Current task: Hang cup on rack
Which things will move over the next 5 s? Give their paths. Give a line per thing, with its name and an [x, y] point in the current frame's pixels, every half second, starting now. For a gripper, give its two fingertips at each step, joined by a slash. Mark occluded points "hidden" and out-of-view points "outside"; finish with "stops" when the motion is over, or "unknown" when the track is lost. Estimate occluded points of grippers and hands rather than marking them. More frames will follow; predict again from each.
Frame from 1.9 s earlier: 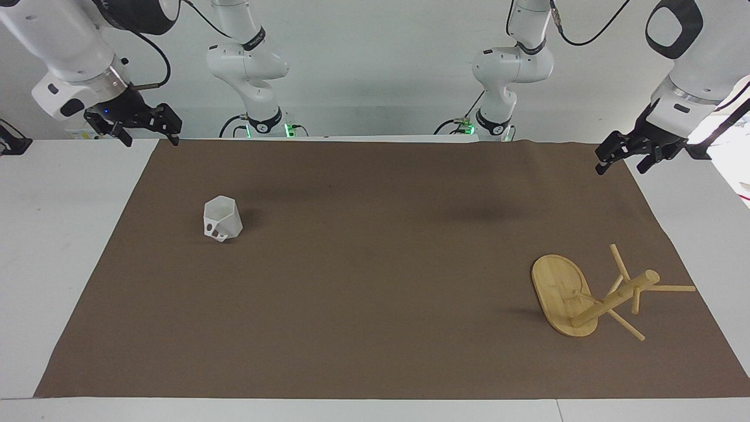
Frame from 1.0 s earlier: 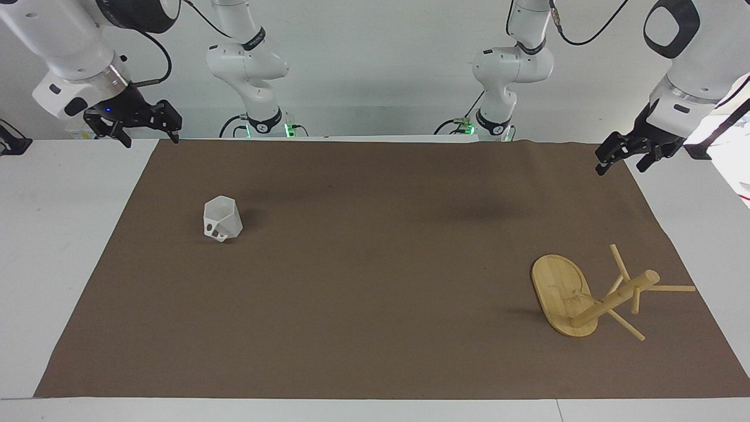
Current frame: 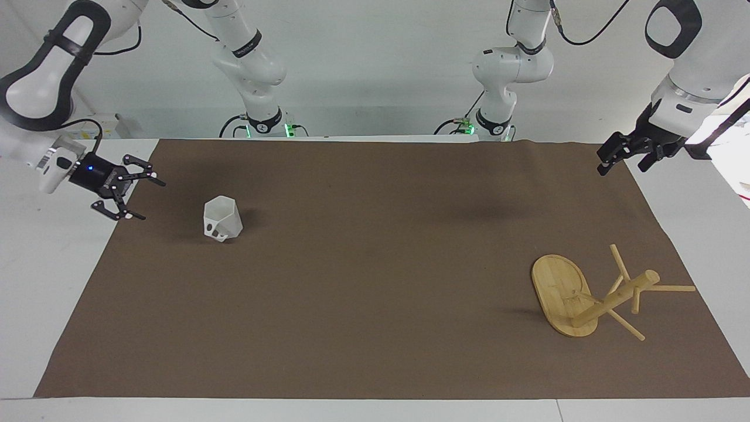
white faceted cup: [223, 219] [223, 219] [223, 219] [223, 219] [223, 219] [223, 219] [226, 218] [242, 220] [306, 215] [347, 212] [358, 211]
robot's left gripper: [603, 172]/[642, 168] [604, 172]/[642, 168] [603, 172]/[641, 168] [600, 172]/[639, 168] [597, 172]/[636, 169] [597, 172]/[636, 169] [597, 172]/[636, 169] [598, 171]/[637, 168] [538, 169]/[576, 163] [424, 165]/[457, 152] [375, 190]/[407, 176]
robot's right gripper: [145, 216]/[164, 185] [174, 226]/[187, 198] [200, 225]/[211, 198] [209, 228]/[221, 201] [216, 229]/[228, 202] [220, 230]/[232, 203] [226, 230]/[236, 205] [241, 230]/[248, 208] [307, 234]/[311, 208] [356, 227]/[360, 200] [360, 227]/[365, 200]

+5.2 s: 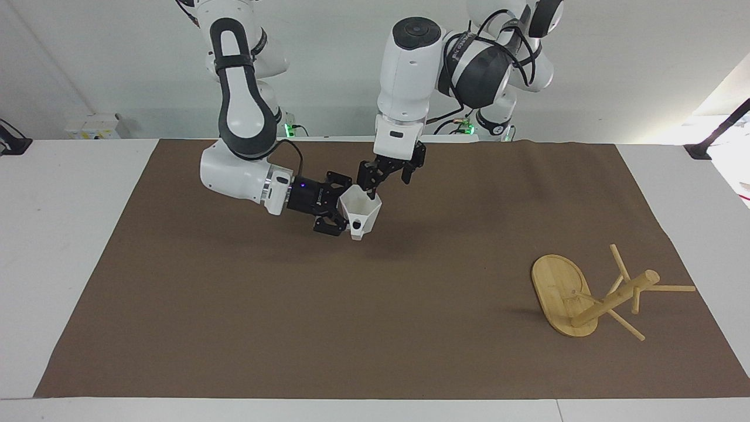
white faceted cup: [360, 211] [362, 210] [362, 211] [363, 212] [366, 214] [382, 225] [446, 247] [500, 267] [536, 290] [551, 293] [567, 295]
robot's left gripper: [372, 197]/[404, 183] [371, 198]/[391, 193] [370, 204]/[383, 201] [378, 205]/[379, 204] [379, 205]/[380, 205] [390, 214]/[391, 214] [468, 232]/[469, 232] [508, 253]/[508, 253] [537, 273]/[537, 273] [554, 277]/[554, 276] [565, 279]/[565, 279]
robot's right gripper: [364, 226]/[368, 199] [366, 225]/[370, 198] [366, 225]/[370, 198] [366, 227]/[370, 200] [361, 225]/[366, 192] [296, 224]/[301, 193] [241, 228]/[245, 199] [190, 232]/[207, 200] [153, 202]/[188, 176] [126, 156]/[171, 144] [131, 141]/[176, 138]

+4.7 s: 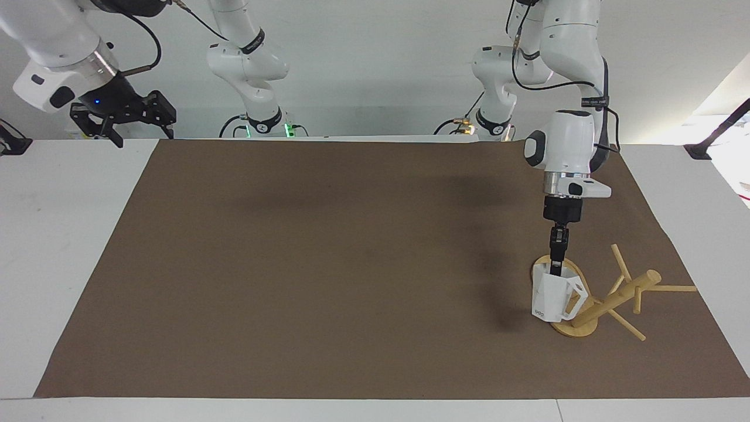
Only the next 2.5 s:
white faceted cup: [558, 293] [574, 297] [578, 308] stops
robot's left gripper: [557, 277]/[557, 277] [574, 280]/[574, 279] [577, 284]/[576, 270] [602, 245]/[612, 225] [602, 184]/[637, 175] [593, 163]/[635, 163]
robot's right gripper: [124, 143]/[171, 136] [137, 140]/[182, 138] [145, 138]/[190, 136] [146, 137]/[191, 135] [146, 137]/[191, 135] [144, 149]/[188, 147]

